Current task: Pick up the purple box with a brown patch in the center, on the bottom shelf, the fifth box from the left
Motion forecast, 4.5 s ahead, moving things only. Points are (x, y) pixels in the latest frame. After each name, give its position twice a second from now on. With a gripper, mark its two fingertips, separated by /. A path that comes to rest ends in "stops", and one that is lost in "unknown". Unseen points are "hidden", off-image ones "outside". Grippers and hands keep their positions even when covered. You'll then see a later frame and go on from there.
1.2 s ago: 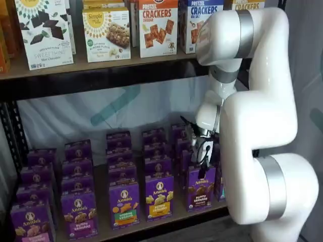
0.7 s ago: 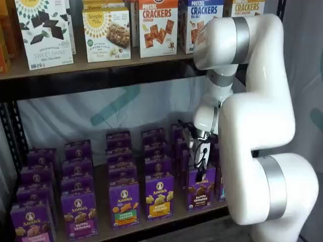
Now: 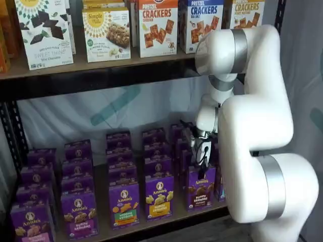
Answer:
purple box with brown label: (200, 189) (200, 189) (200, 189) (200, 189) (200, 189) (200, 190) (200, 190) (200, 190) (201, 192) (202, 196)
robot gripper: (201, 179)/(197, 172) (200, 183)/(197, 174) (200, 187)/(196, 176) (199, 186)/(196, 179) (198, 185)/(196, 180) (198, 185)/(196, 180) (198, 185)/(196, 180) (198, 185)/(196, 180) (198, 187)/(196, 182) (199, 190)/(197, 184)

